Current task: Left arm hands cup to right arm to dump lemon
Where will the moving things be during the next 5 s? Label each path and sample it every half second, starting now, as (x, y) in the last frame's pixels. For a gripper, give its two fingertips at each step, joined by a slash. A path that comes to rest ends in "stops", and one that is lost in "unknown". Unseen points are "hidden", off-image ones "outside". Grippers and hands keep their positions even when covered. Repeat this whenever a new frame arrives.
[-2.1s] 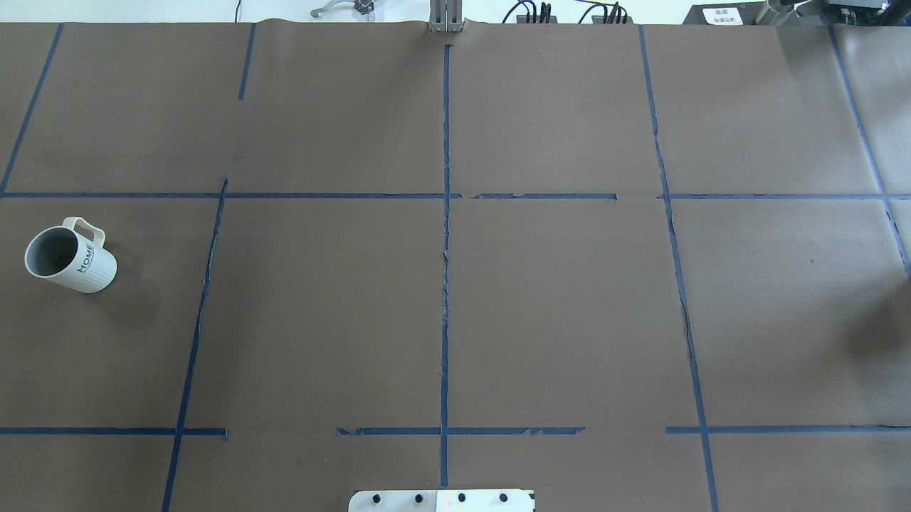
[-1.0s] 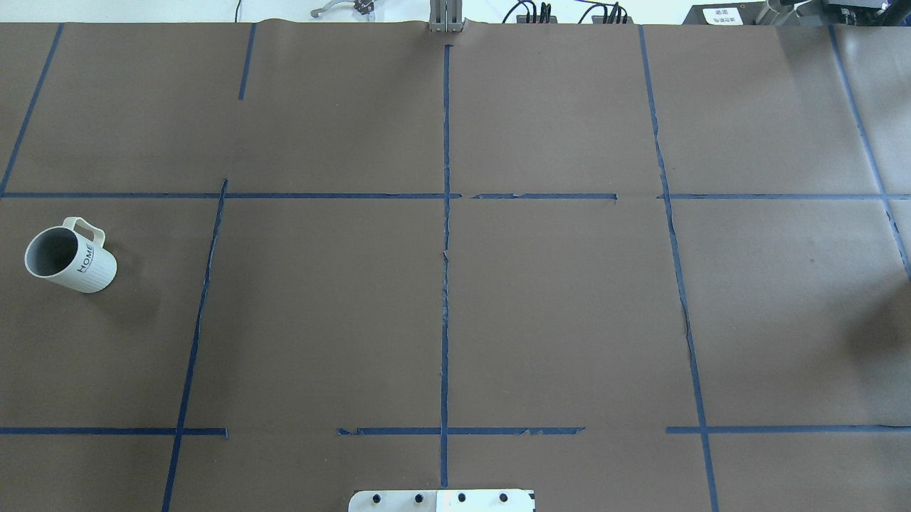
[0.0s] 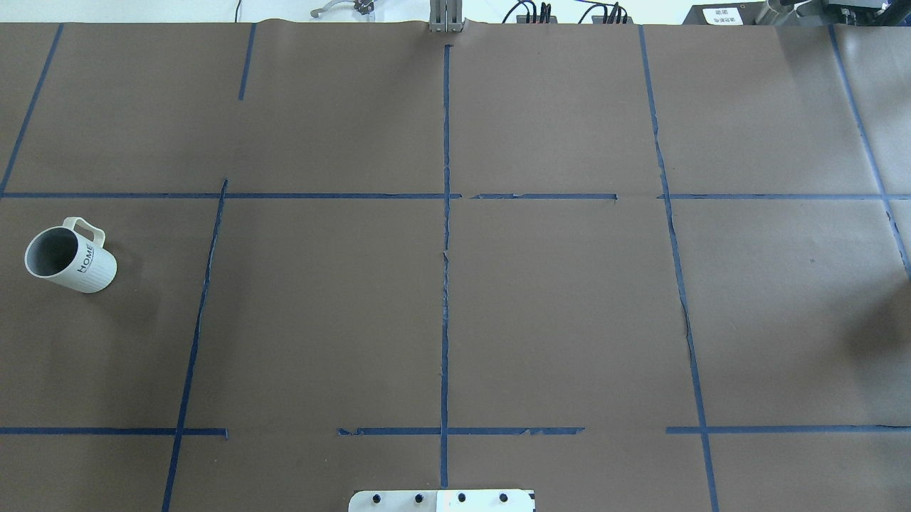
white mug: (71, 257) (71, 257) (71, 260) (70, 263) (152, 236) (265, 210) (372, 189) (445, 198) (493, 202) (526, 215) (536, 227)
robot's left gripper: outside outside/(22, 258) (3, 264)/(53, 263) (36, 267)/(45, 267) (91, 228)/(94, 228) (235, 202)/(237, 201) (358, 203)/(360, 201) (432, 214)/(434, 213) (474, 219)/(476, 217) (502, 232)/(504, 230) (515, 245)/(517, 243)
robot's right gripper: outside outside outside outside outside (762, 195)/(808, 177) (665, 195)/(711, 169) (565, 220)/(616, 189) (529, 262)/(580, 227) (519, 268)/(571, 230) (512, 270)/(564, 232)

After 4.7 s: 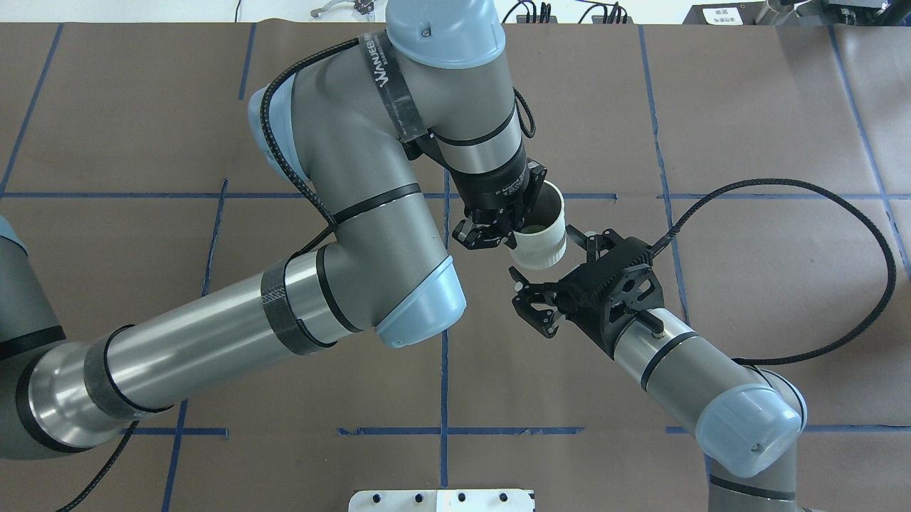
white mug: (537, 226) (536, 228) (536, 231) (536, 232) (540, 232) (544, 235) (560, 234) (641, 228) (753, 212) (801, 179) hidden
yellow-green lemon: hidden hidden hidden hidden hidden (545, 243) (560, 242) (635, 238) hidden hidden hidden
robot's left gripper: (510, 242)/(512, 240) (515, 247)/(517, 245) (506, 249)/(508, 247) (509, 250)/(512, 248) (513, 251)/(515, 248) (516, 263)/(523, 256) (497, 262)/(543, 218) (454, 235)/(507, 181) (438, 238)/(490, 184) (417, 239)/(468, 188) (370, 224)/(422, 180)
robot's right gripper: (513, 269)/(564, 231) (512, 269)/(565, 231) (515, 264)/(569, 227) (514, 266)/(567, 229) (514, 268)/(566, 232) (519, 264)/(565, 232) (532, 262)/(579, 231) (610, 255)/(660, 230) (708, 240)/(758, 225) (753, 209)/(800, 196) (830, 197)/(872, 189)

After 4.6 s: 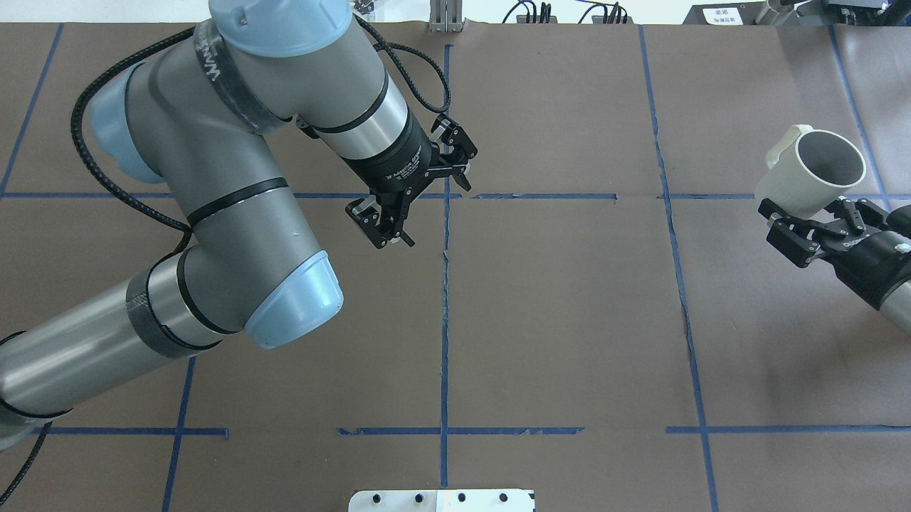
robot's left gripper: (412, 239)/(463, 189) (358, 217)/(410, 174) (311, 186)/(365, 146) (301, 175)/(354, 135) (295, 167)/(348, 127) (290, 161)/(343, 120) stops
robot's right gripper: (763, 202)/(809, 190) (854, 199)/(894, 193) outside outside outside outside outside outside outside outside outside

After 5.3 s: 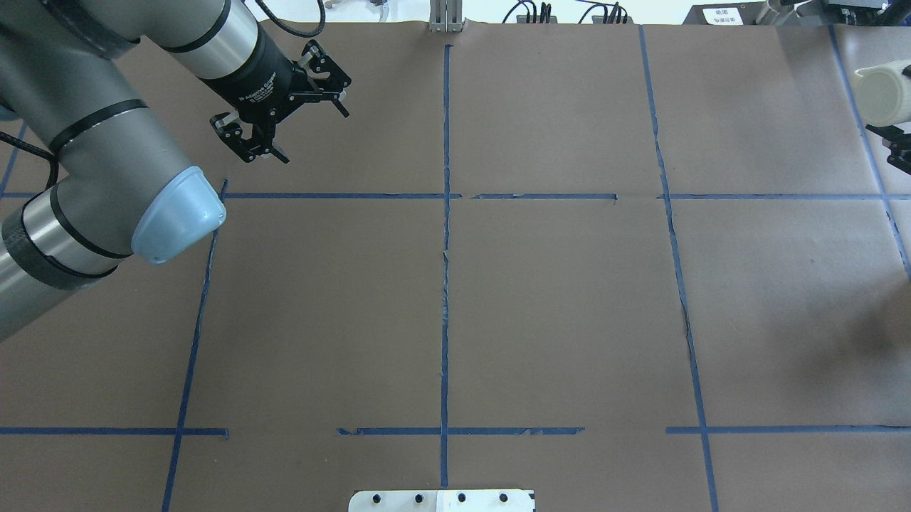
white mug: (893, 92) (769, 93) (644, 95) (559, 145) (509, 185) (497, 194) (489, 196) (483, 192) (472, 178) (461, 163) (396, 170)
robot's left gripper: (288, 157)/(342, 115) (324, 165)/(380, 124) (364, 161)/(422, 120) (400, 144)/(460, 104) (404, 147)/(467, 111) (426, 190)/(487, 160) (433, 205)/(489, 179) (442, 211)/(483, 192) (461, 207)/(465, 206) (452, 198)/(456, 196) (372, 177)/(375, 176)
robot's right gripper: (900, 70)/(868, 119) (760, 98)/(767, 124) (604, 120)/(636, 126) (503, 175)/(549, 170) (481, 216)/(529, 202) (470, 222)/(519, 205) (466, 222)/(515, 203) (463, 221)/(513, 201) (458, 227)/(514, 205) (460, 241)/(515, 218) (466, 231)/(519, 207)

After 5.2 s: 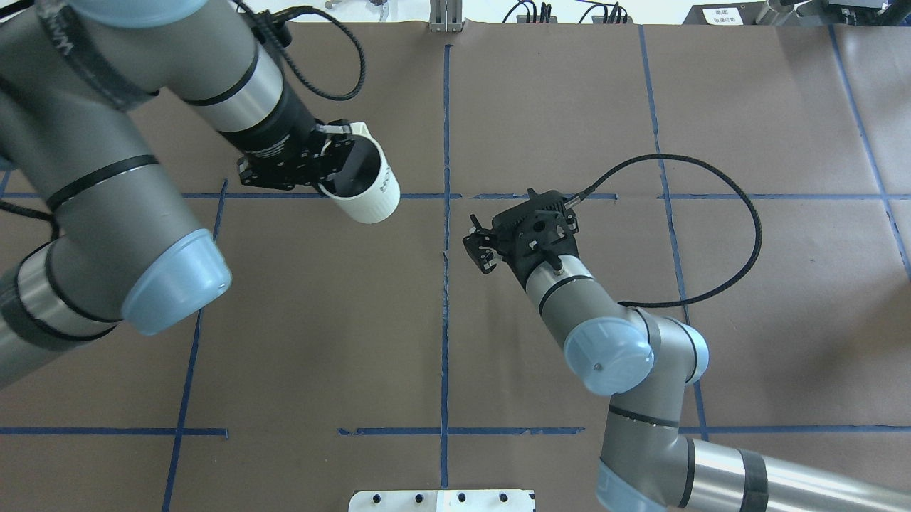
white mug: (360, 178) (243, 222) (168, 252) (98, 279) (71, 291) (66, 290) (62, 288) stops
robot's left gripper: (331, 189)/(335, 187) (193, 233)/(196, 233) (81, 265)/(84, 265) (43, 292)/(46, 291) (38, 300)/(41, 299) (20, 293)/(29, 291) outside/(24, 255) outside outside outside outside
robot's right gripper: (474, 217)/(526, 193) (530, 149)/(580, 127) (625, 114)/(677, 98) (729, 108)/(782, 101) (749, 112)/(800, 106) (750, 113)/(801, 107) (782, 123)/(833, 117) (875, 151)/outside outside outside outside

